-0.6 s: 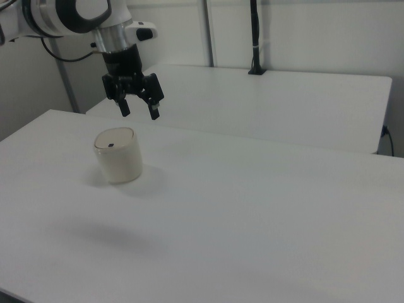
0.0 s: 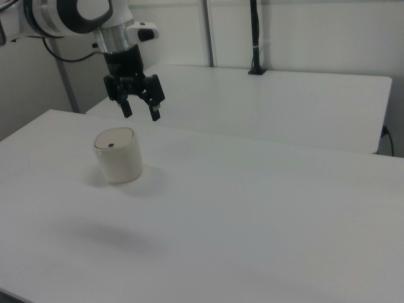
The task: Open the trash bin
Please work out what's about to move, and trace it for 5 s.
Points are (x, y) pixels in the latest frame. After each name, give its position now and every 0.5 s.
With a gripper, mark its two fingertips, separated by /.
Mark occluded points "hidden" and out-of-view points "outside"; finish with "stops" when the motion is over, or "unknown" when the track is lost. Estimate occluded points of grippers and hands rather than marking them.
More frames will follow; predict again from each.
small cream trash bin: (118, 155) (118, 155) (118, 155) (118, 155) (118, 155) (118, 155) (118, 153) (118, 146) stops
gripper: (157, 119)/(130, 116) (149, 124)/(139, 123) (136, 124)/(135, 124) (114, 128)/(114, 128) (114, 143)/(114, 143) (114, 143)/(114, 143) (114, 141)/(114, 141) (124, 125)/(123, 125) (146, 122)/(144, 122) (157, 120)/(136, 119) unknown

